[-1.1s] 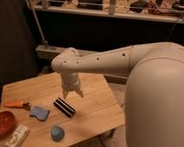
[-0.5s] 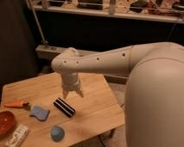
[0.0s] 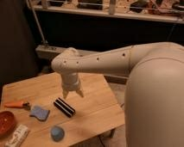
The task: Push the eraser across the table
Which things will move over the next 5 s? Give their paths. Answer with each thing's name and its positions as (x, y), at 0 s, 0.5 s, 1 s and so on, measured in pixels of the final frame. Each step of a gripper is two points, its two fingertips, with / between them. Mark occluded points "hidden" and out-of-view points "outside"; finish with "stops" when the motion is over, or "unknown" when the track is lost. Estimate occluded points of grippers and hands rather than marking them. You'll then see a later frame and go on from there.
black and white striped eraser: (64, 108) (64, 108) (64, 108) (64, 108) (64, 108) (64, 108) (63, 105) (61, 102) (61, 100) hidden hidden
robot's right gripper: (64, 96)/(82, 94) (64, 96)/(82, 94) (64, 96)/(82, 94) (64, 96)/(82, 94) (64, 97)/(82, 95) (63, 115)/(80, 112) (55, 113)/(62, 112) (58, 107)/(59, 106) (62, 115)/(63, 114) (61, 112)/(62, 111) (63, 96)/(64, 95)

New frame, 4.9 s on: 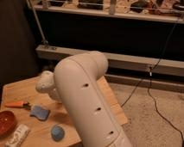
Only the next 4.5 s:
robot's right gripper: (62, 99)/(63, 99) (61, 85)/(62, 84) (62, 89)/(63, 88) (64, 97)/(66, 96) (70, 97)/(71, 97) (69, 94)/(70, 94) (65, 89)/(66, 89) (60, 80)/(61, 80) (42, 51)/(43, 50) (28, 32)/(29, 31)

